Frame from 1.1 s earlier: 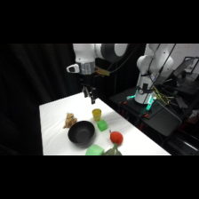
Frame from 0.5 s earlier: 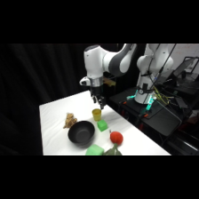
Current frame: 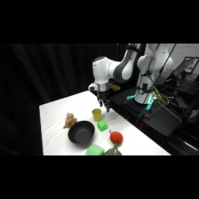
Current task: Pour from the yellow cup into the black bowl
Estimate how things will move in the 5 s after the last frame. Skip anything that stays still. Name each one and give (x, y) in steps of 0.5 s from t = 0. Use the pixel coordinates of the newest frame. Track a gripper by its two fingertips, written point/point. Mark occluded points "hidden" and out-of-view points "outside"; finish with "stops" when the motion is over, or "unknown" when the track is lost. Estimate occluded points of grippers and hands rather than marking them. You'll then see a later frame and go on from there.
yellow cup: (97, 115) (97, 115) (97, 115) (97, 115) (96, 116) (96, 116) (96, 115) (98, 112) (101, 115) (105, 122) (103, 121)
gripper: (101, 106)/(108, 112) (104, 112)/(111, 118) (96, 114)/(103, 120) (95, 113)/(102, 120) (97, 116)/(101, 121) (97, 118)/(98, 118) (97, 117)/(98, 118) (100, 113)/(100, 113) (103, 115)/(104, 116) (110, 122)/(111, 123) (105, 120)/(106, 120)

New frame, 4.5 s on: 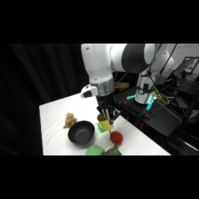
yellow cup: (105, 122) (103, 121) (101, 119) (98, 117) (84, 117) (75, 111) (77, 108) (86, 109) (92, 110) (93, 111) (94, 112)
gripper: (110, 123)/(111, 123) (104, 119)/(105, 119) (102, 114)/(103, 114) (101, 114)/(102, 114) (87, 116)/(88, 116) (76, 110)/(77, 110) (78, 109)/(78, 109) (91, 109)/(91, 110) (93, 111)/(93, 112) (94, 113)/(94, 113) (93, 109)/(95, 114)

